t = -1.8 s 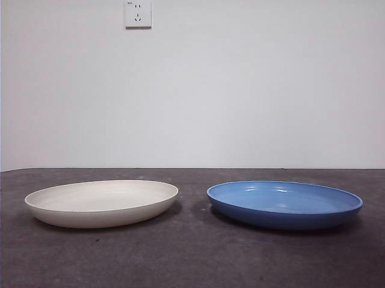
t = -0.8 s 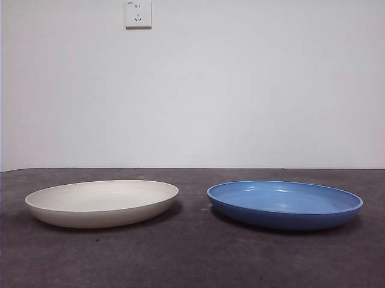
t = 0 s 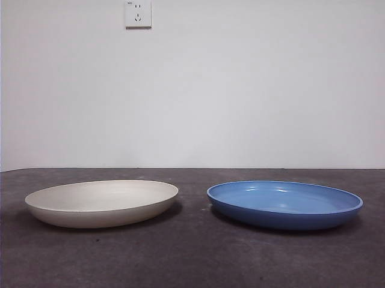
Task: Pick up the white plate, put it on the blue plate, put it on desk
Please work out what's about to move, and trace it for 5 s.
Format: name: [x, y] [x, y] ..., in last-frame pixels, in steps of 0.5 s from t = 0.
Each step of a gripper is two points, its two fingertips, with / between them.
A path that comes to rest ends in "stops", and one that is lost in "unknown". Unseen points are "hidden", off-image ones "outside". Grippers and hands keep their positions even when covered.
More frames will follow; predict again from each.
white plate: [102, 203] [102, 203] [102, 203] [102, 203] [102, 203] [102, 203] [104, 204] [107, 201] [120, 136] [183, 102] [240, 134]
left gripper: outside [7, 19]/[12, 16] [25, 58]/[30, 56] [26, 131]/[55, 123] [27, 181]/[68, 170] [34, 195]/[66, 191] [43, 196]/[56, 197] [48, 190]/[54, 192] [61, 127]/[67, 129] [121, 97]/[127, 97] [174, 125]/[180, 125]

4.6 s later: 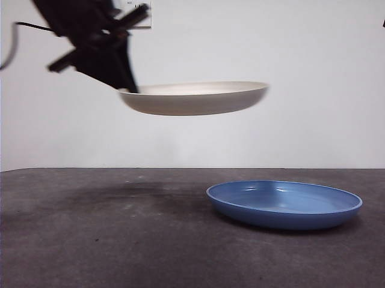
white plate: [193, 98] [247, 140] [275, 173] [282, 186] [283, 193] [286, 197] [289, 197] stops
left gripper: [131, 94]/[137, 93] [181, 130]/[187, 131] [205, 158]/[211, 159] [212, 169]/[217, 170] [211, 172]/[222, 171] [208, 176]/[235, 172] [191, 144]/[227, 136] [143, 75]/[177, 62] [92, 21]/[115, 0] [75, 31]/[76, 0] [75, 30]/[76, 0]
right gripper: outside outside outside outside outside outside outside outside outside [378, 38]/[383, 40] [366, 75]/[373, 78]

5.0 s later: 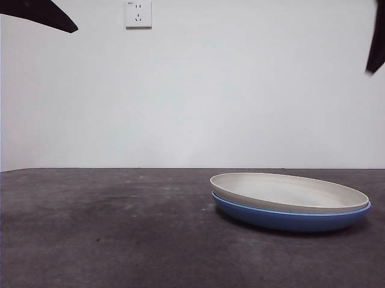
white plate: [289, 197] [289, 197] [289, 197] [281, 195] [279, 174] [262, 150] [222, 158] [193, 179] [190, 192] [192, 195] [192, 195]
blue plate: [291, 208] [291, 208] [291, 208] [284, 206] [282, 184] [266, 160] [225, 167] [197, 189] [193, 200] stops
right gripper: [367, 71]/[372, 74] [334, 159]/[382, 170] [332, 199]/[372, 208] [337, 200]/[360, 201] [339, 173]/[356, 170] [322, 146]/[339, 143] [283, 155]/[297, 153] [254, 176]/[266, 175] [250, 190]/[263, 190] [247, 176]/[270, 181] [249, 128]/[280, 142]

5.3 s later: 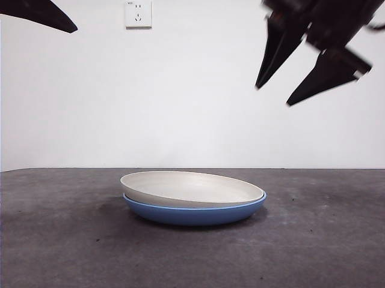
left gripper: [75, 30]/[76, 0] [75, 30]/[76, 0] [75, 30]/[76, 0] [77, 25]/[78, 0] [84, 4]/[85, 0] [84, 4]/[85, 0] [84, 4]/[85, 0] outside outside outside outside
right gripper: [257, 88]/[289, 104] [293, 47]/[326, 74] [319, 19]/[351, 54] [319, 22]/[348, 53] [328, 35]/[335, 40] [323, 33]/[330, 38] stops

